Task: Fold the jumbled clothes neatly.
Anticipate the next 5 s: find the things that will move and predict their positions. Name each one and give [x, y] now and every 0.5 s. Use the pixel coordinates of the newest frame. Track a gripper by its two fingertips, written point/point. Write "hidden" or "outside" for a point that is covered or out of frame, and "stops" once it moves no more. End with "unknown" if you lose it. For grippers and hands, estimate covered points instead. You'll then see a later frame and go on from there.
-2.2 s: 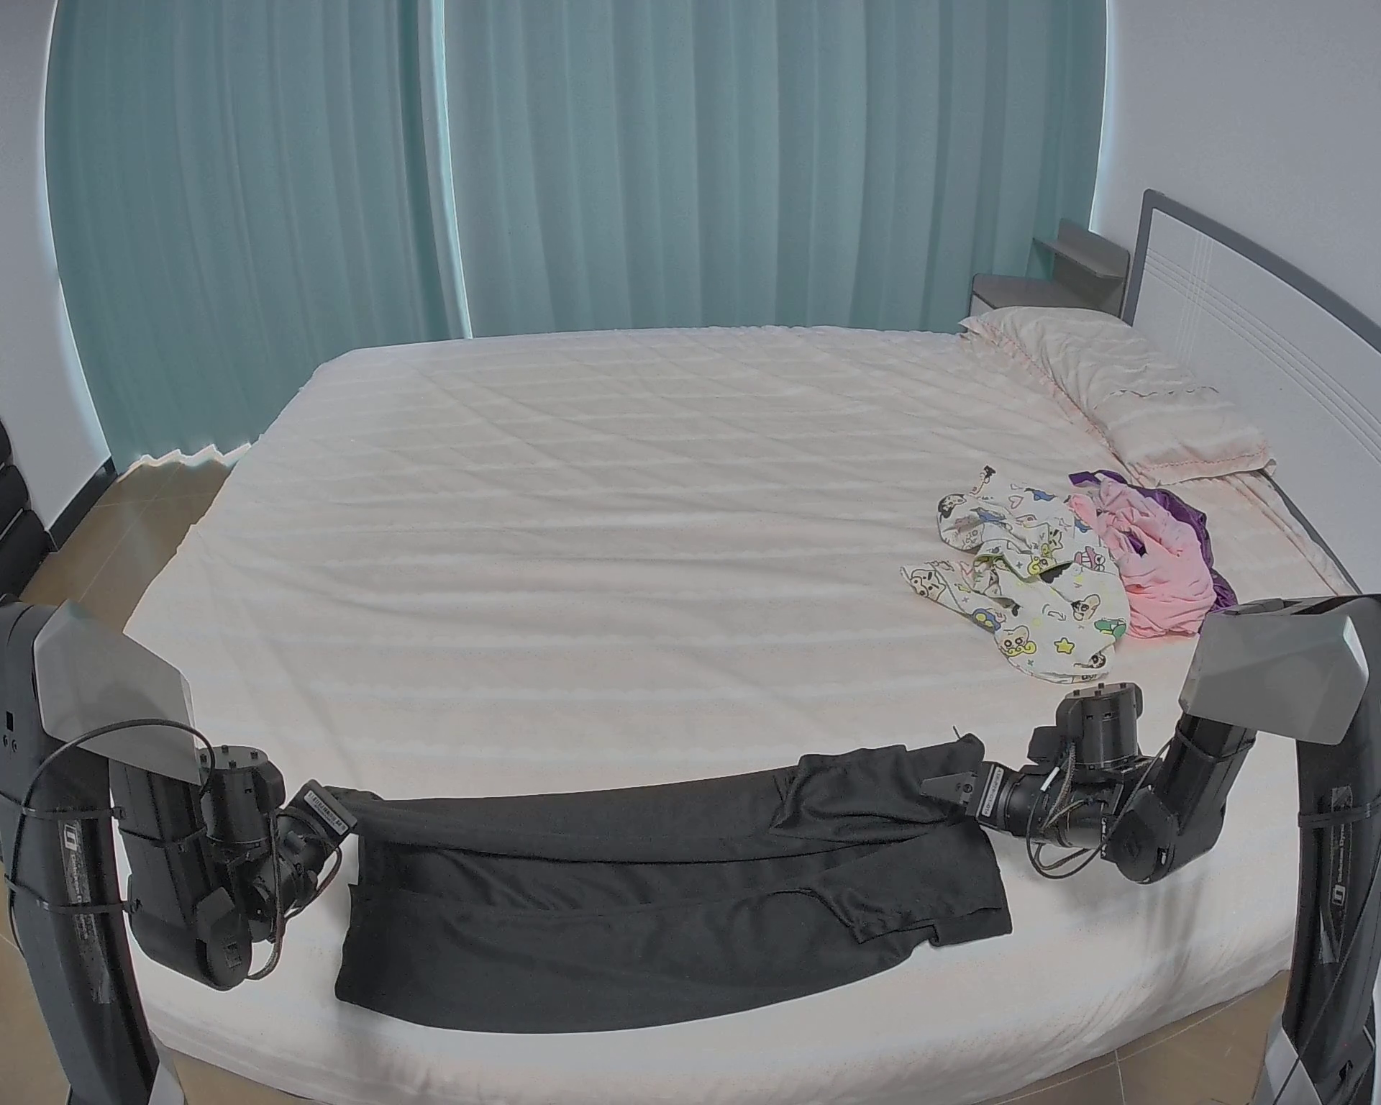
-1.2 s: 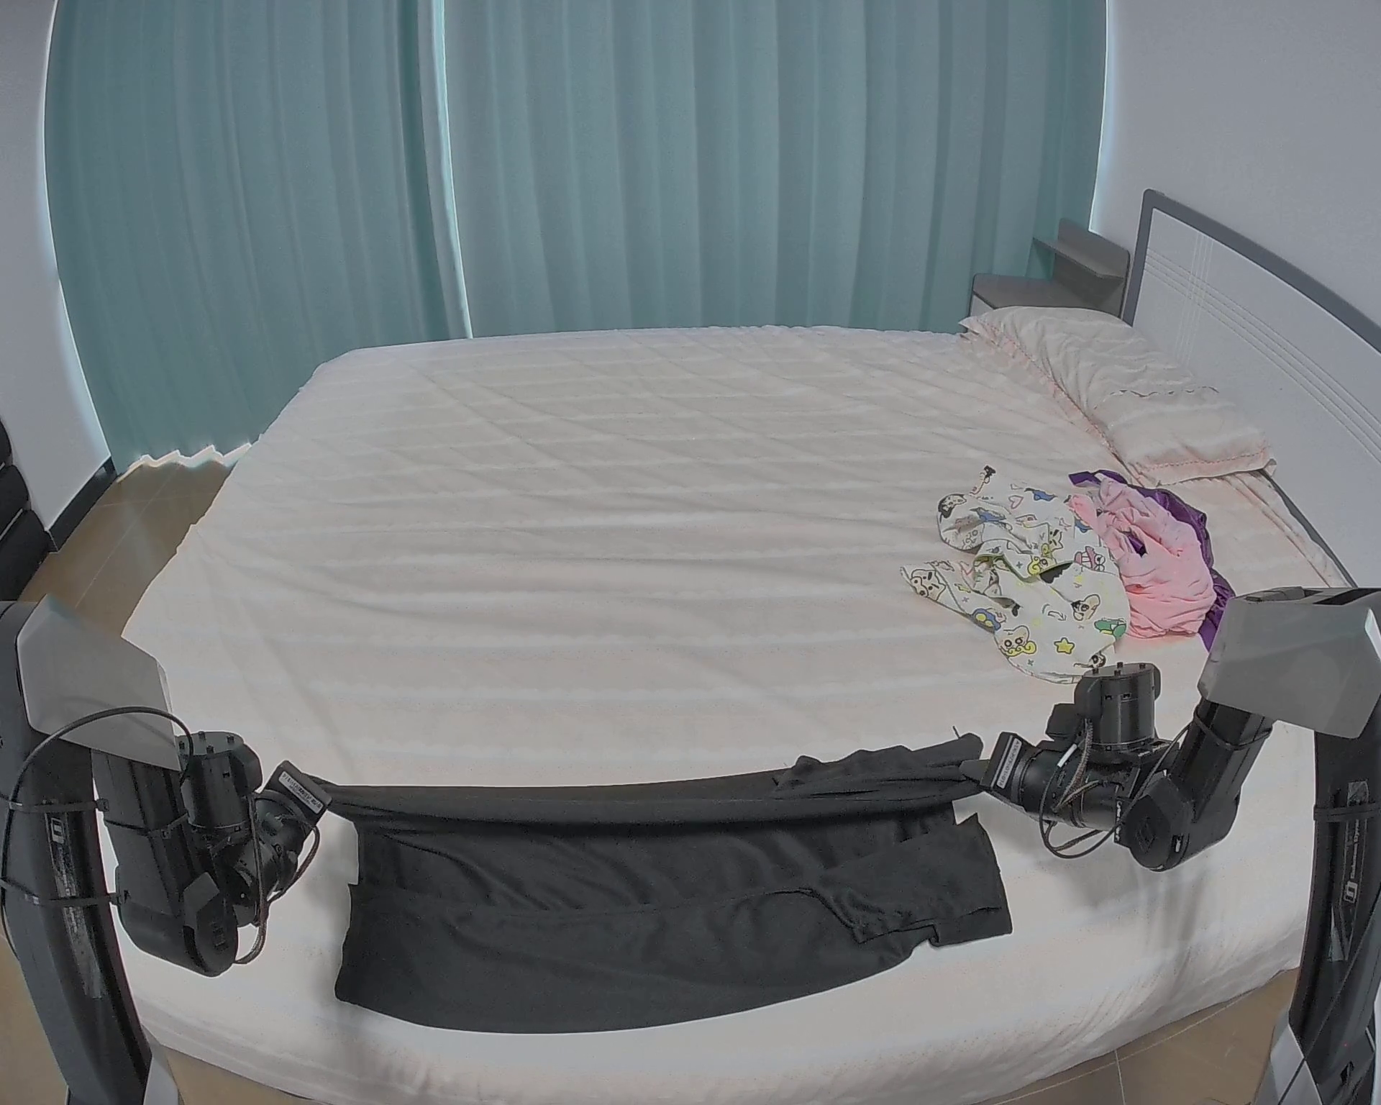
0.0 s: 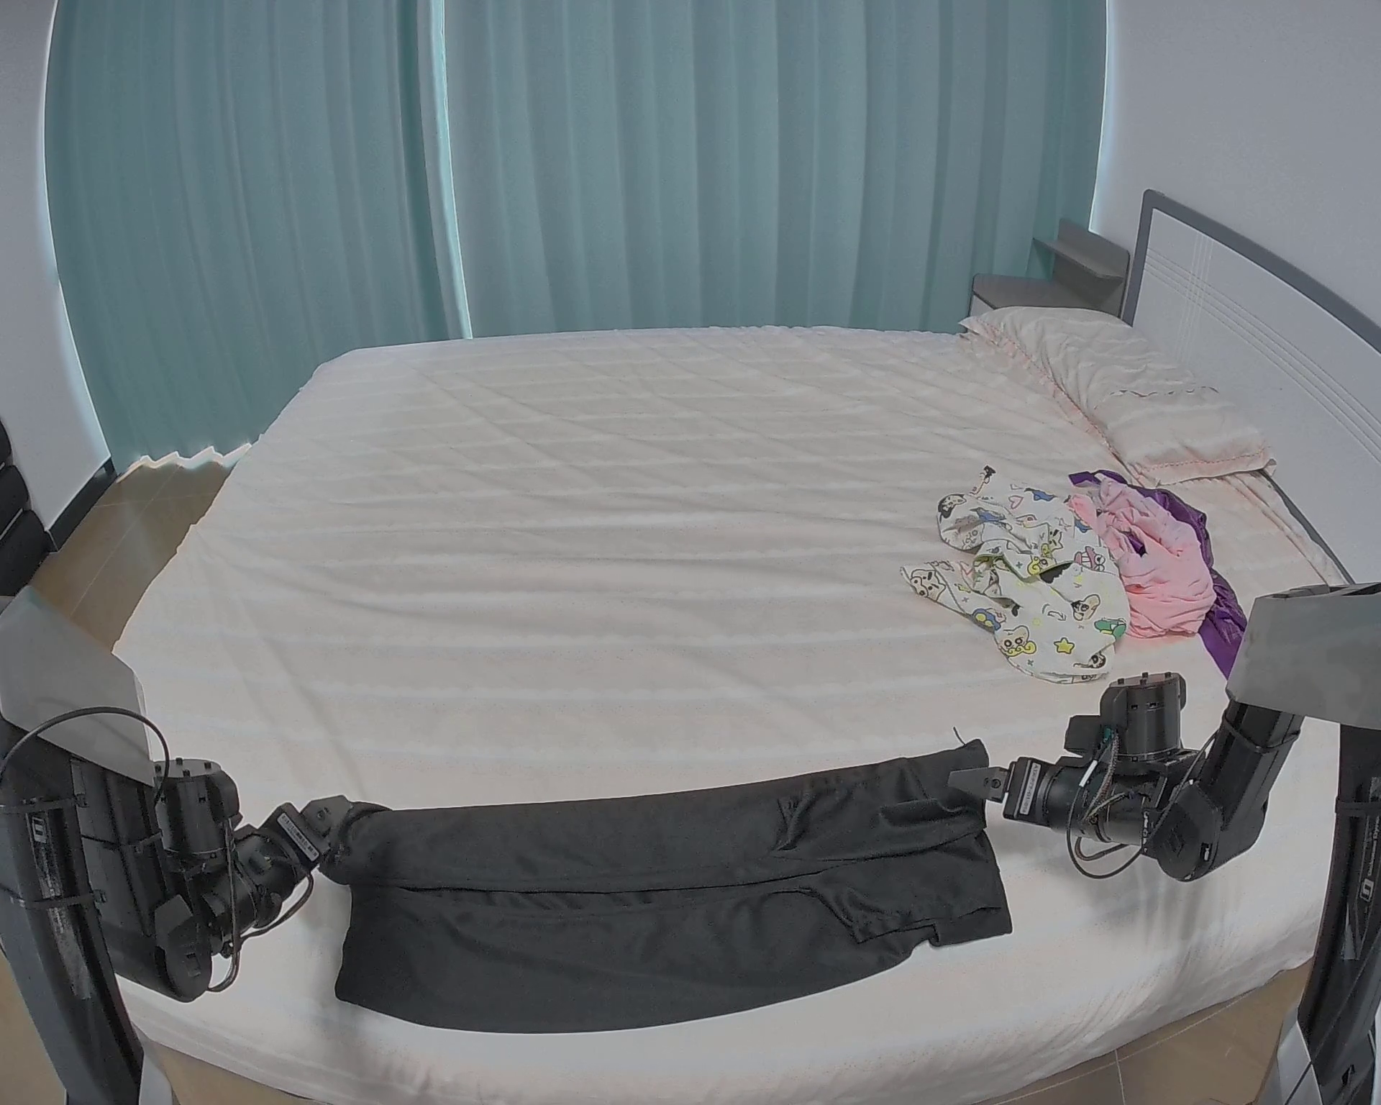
robot's left gripper: [288, 861]/[342, 804] [307, 823]/[366, 768] [337, 819]/[392, 786] [340, 801]/[344, 799] [311, 824]/[365, 780] [315, 888]/[373, 843] [323, 921]/[393, 903] [340, 952]/[404, 942] [342, 955]/[347, 954] [321, 960]/[366, 950] [311, 920]/[379, 889]

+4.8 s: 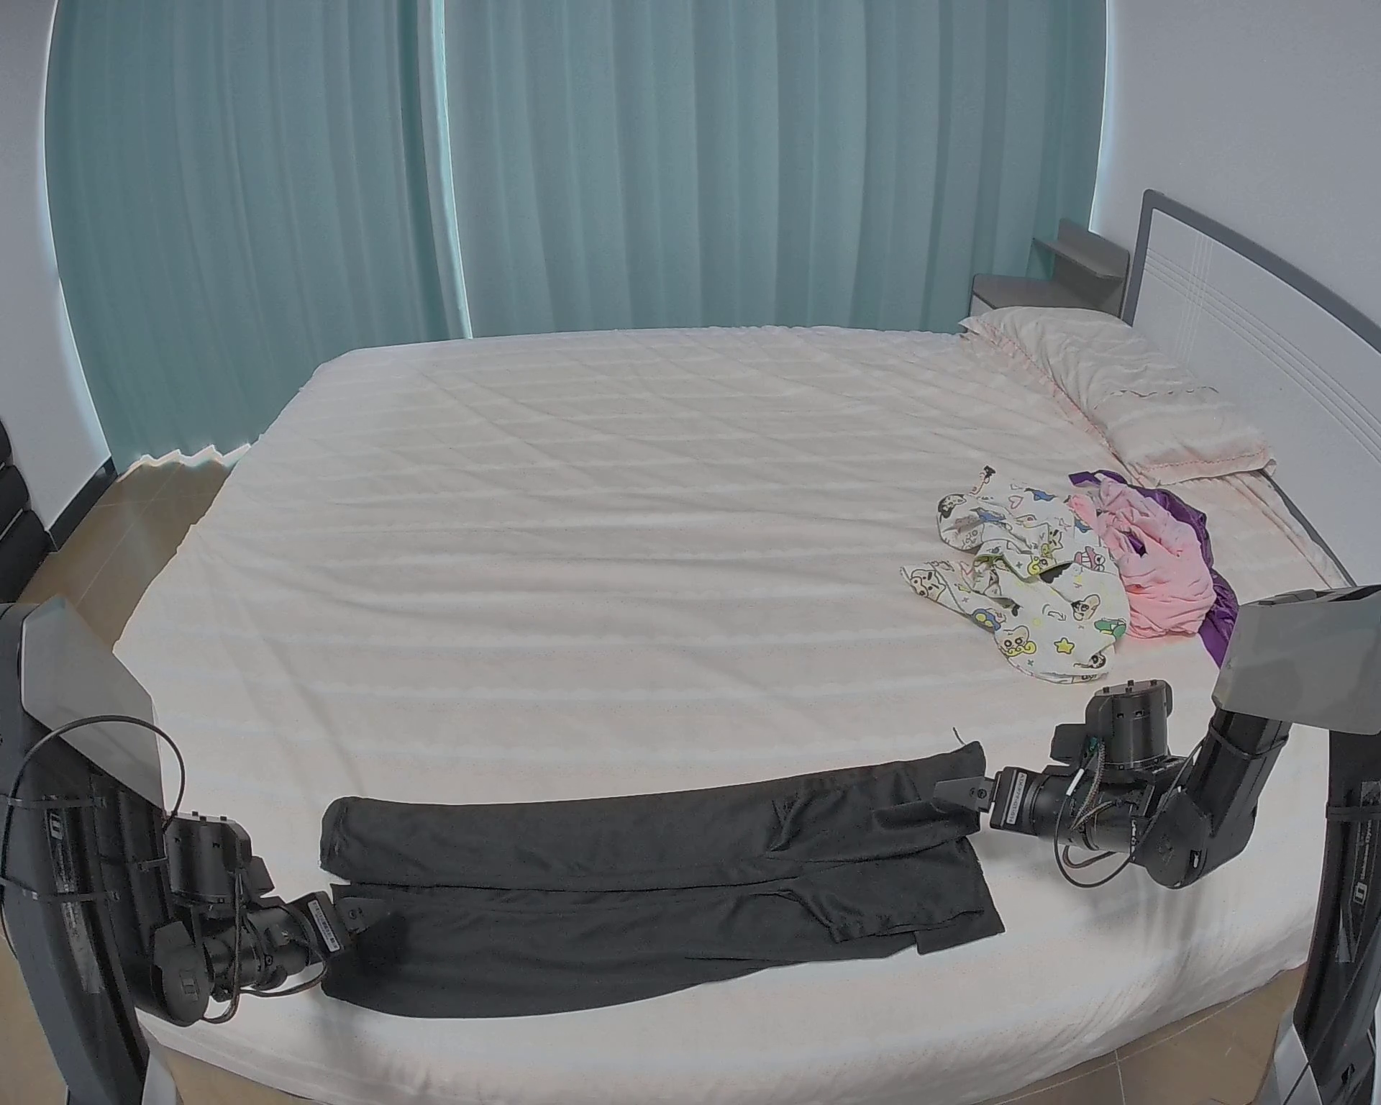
black trousers: [649, 885] [649, 885] [649, 885] [649, 883] [649, 883] [649, 863] stops
robot's left gripper: [311, 939]/[381, 911] [318, 923]/[386, 894] [346, 896]/[350, 894] [335, 881]/[339, 879] [306, 896]/[366, 852] [313, 900]/[369, 852] stops
robot's right gripper: [939, 786]/[1006, 803] [935, 789]/[1002, 805] [937, 789]/[1005, 804] [933, 793]/[1002, 806] [919, 791]/[988, 814] [874, 826]/[941, 883] [848, 823]/[914, 883] [850, 850]/[920, 906] [861, 842]/[910, 884] [895, 869]/[898, 872] [898, 854]/[903, 857]

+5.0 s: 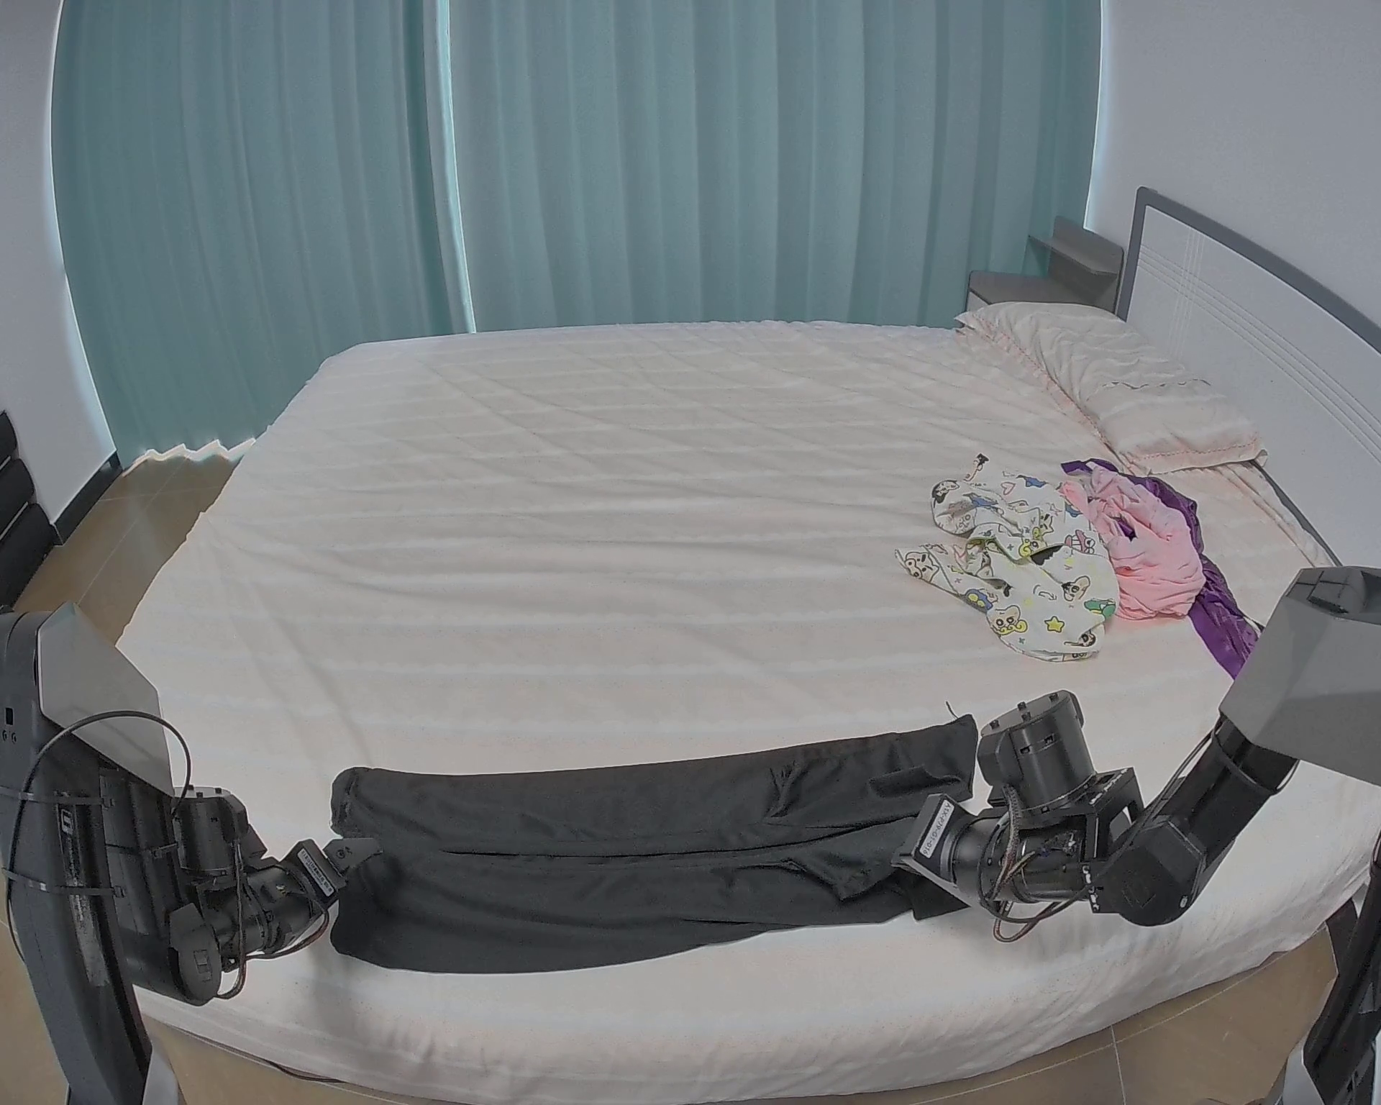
black trousers: [652, 853] [652, 853] [654, 855] [654, 855] [654, 856] [654, 857] [654, 859] [654, 885] [654, 911] stops
robot's right gripper: [898, 854]/[903, 857] [906, 879]/[913, 883] [892, 883]/[979, 911] [900, 817]/[977, 852] [930, 829]/[937, 832] [933, 827]/[955, 838] [946, 771]/[1015, 811] [918, 775]/[987, 815] [895, 818]/[977, 809] [866, 802]/[944, 817] [897, 802]/[903, 804]

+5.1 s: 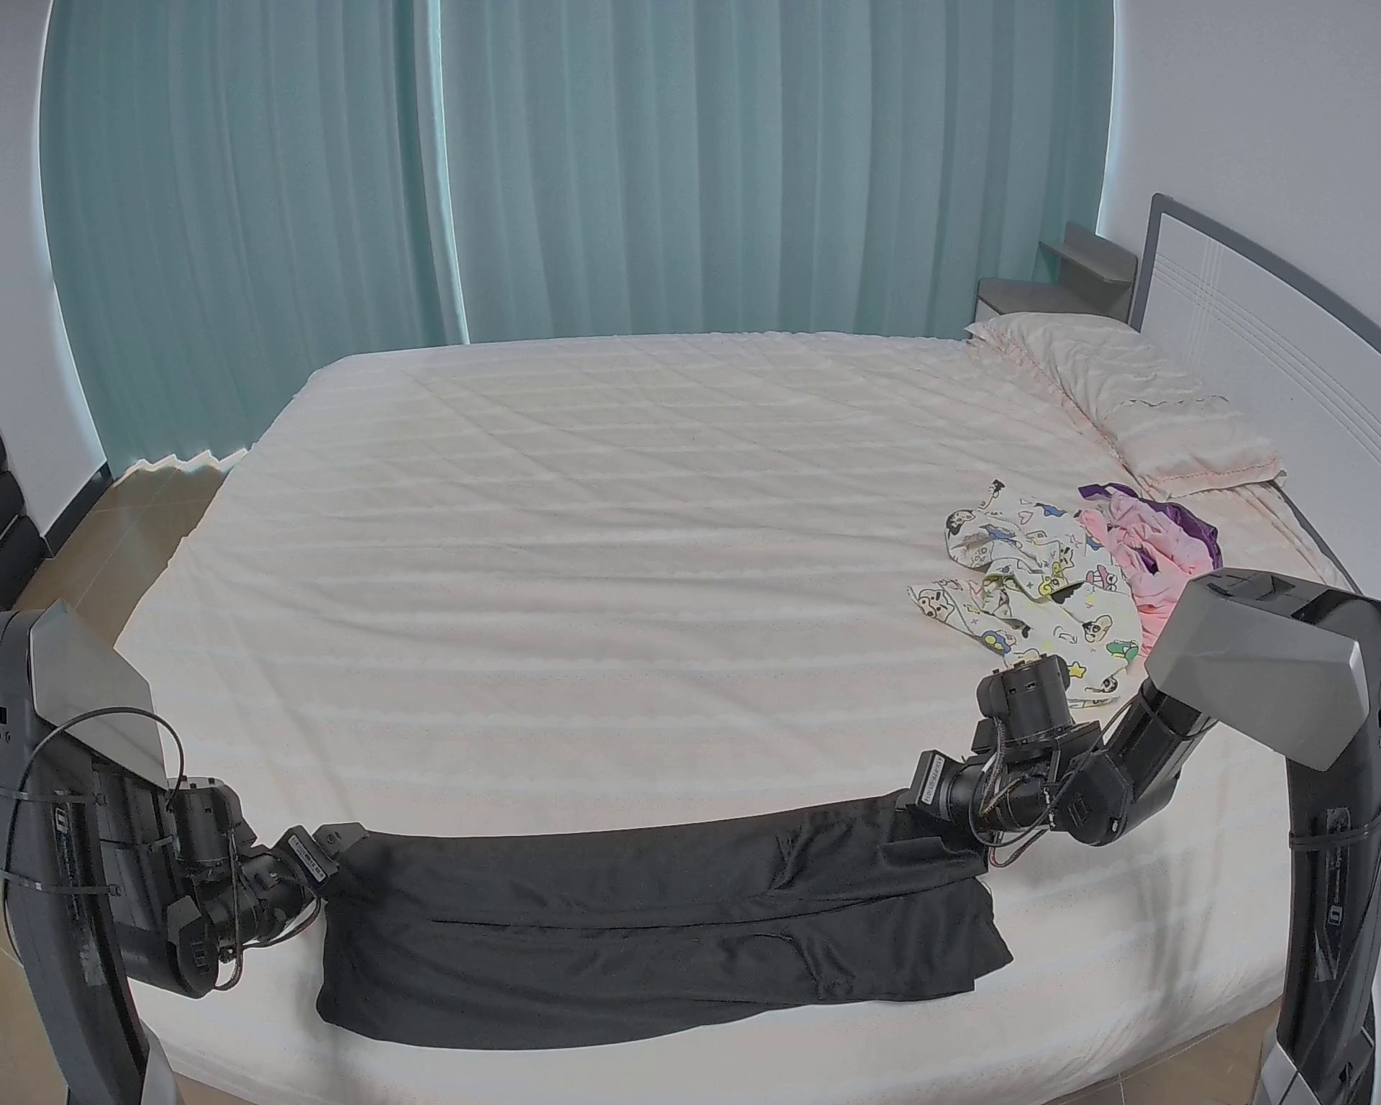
robot's right gripper: [901, 801]/[905, 803] [915, 763]/[918, 765] [912, 781]/[918, 784] [849, 753]/[922, 782] [780, 789]/[865, 779] [802, 767]/[890, 756] [785, 762]/[874, 748] [736, 798]/[824, 772] [773, 801]/[783, 798] [779, 791]/[786, 789] [745, 810]/[830, 784]

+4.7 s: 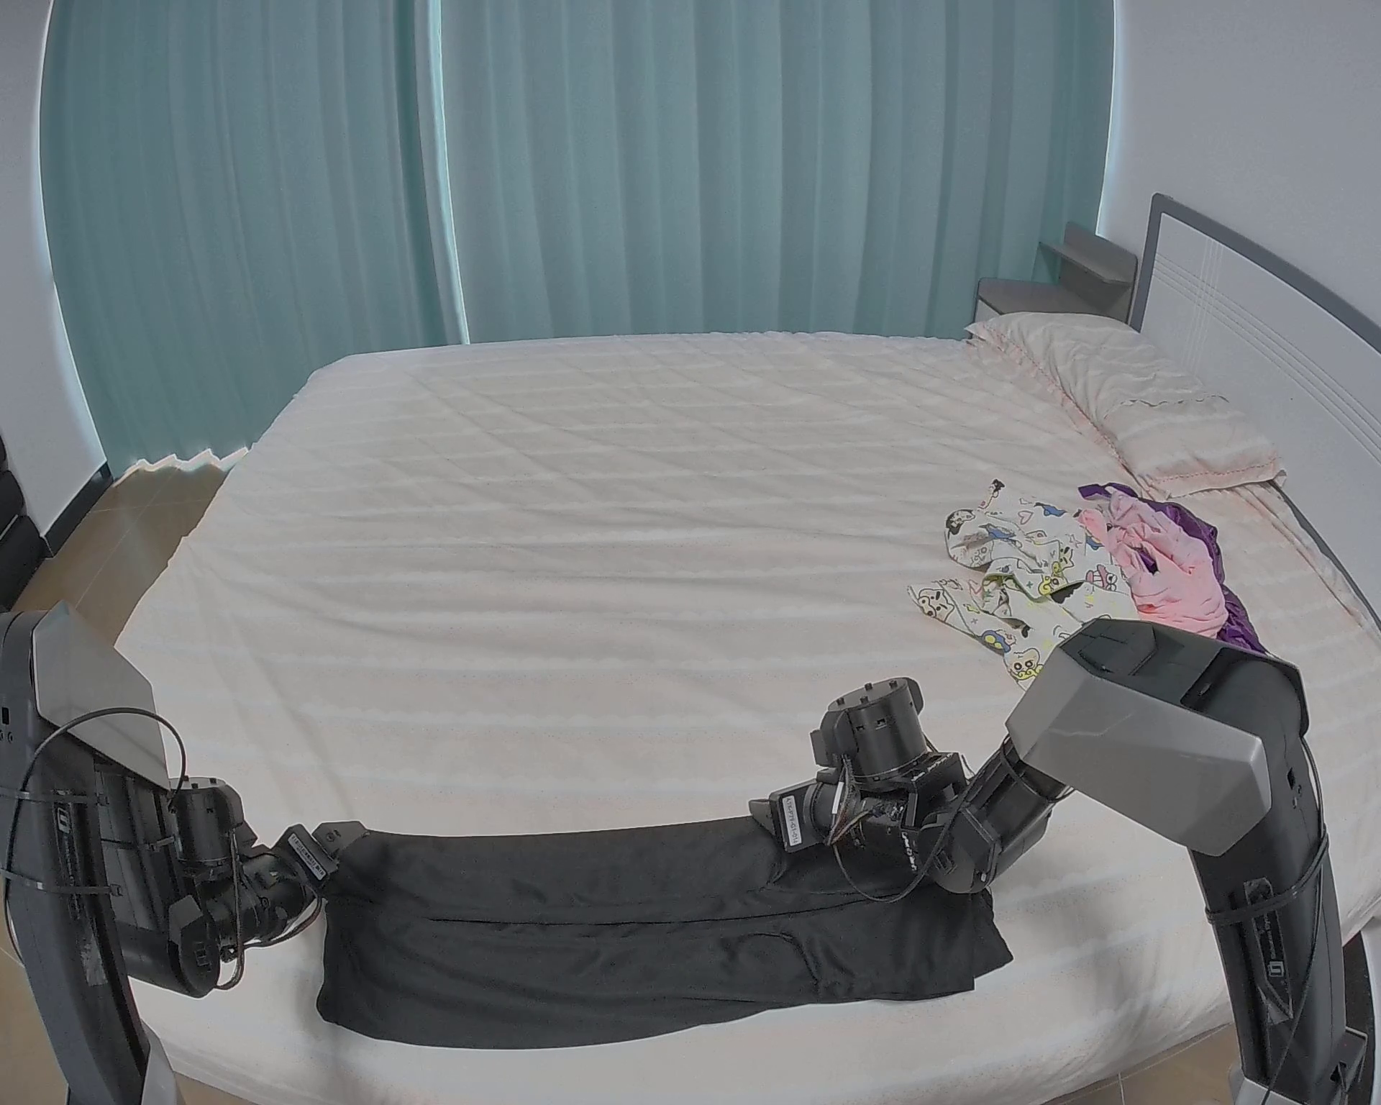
robot's right gripper: [759, 799]/[818, 781] [769, 804]/[804, 793] [783, 797]/[790, 795] [774, 780]/[862, 759] [840, 788]/[924, 787] [891, 803]/[899, 804] [913, 800]/[918, 801] [851, 795]/[919, 807] [902, 813]/[905, 813] [929, 818]/[932, 820] [938, 824]/[943, 825]

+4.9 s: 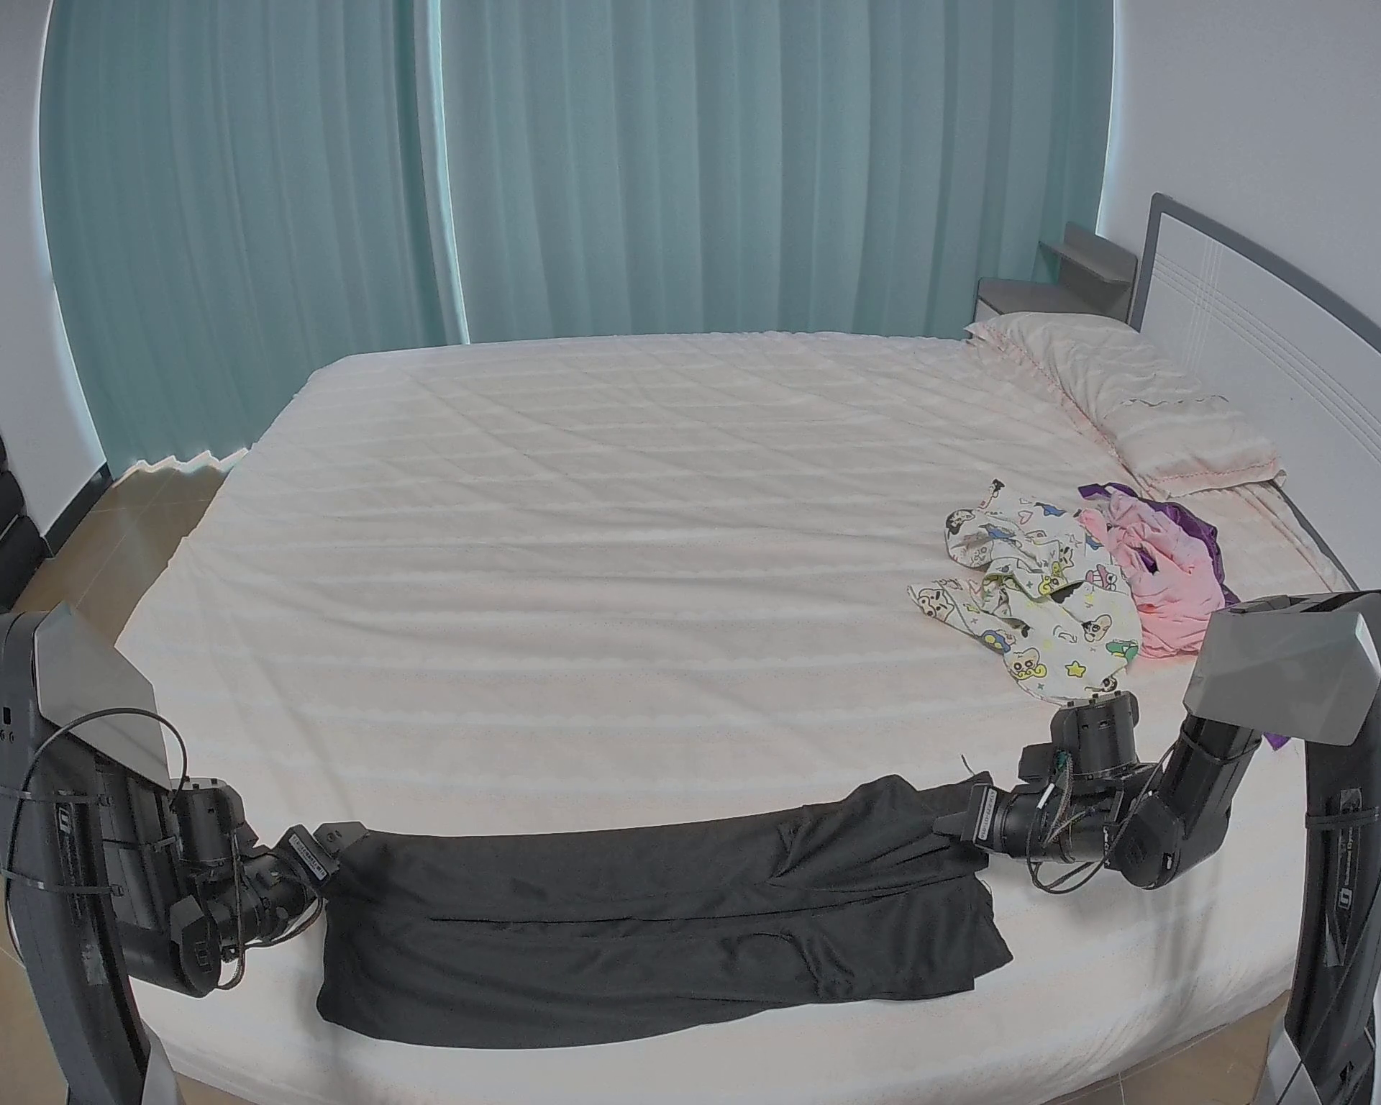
robot's left gripper: [312, 886]/[361, 830] [311, 884]/[360, 829] [299, 853]/[352, 803] [342, 814]/[404, 765] [348, 892]/[413, 846] [314, 886]/[371, 834] [252, 858]/[315, 829] [293, 905]/[369, 904] [336, 904]/[347, 904] [350, 909]/[355, 909] [311, 907]/[387, 907]
robot's right gripper: [938, 822]/[941, 824] [921, 809]/[985, 835] [958, 816]/[1015, 856] [952, 852]/[1008, 888] [948, 863]/[1005, 897] [943, 867]/[1000, 900] [936, 874]/[995, 906] [935, 878]/[994, 908] [933, 886]/[992, 913] stops

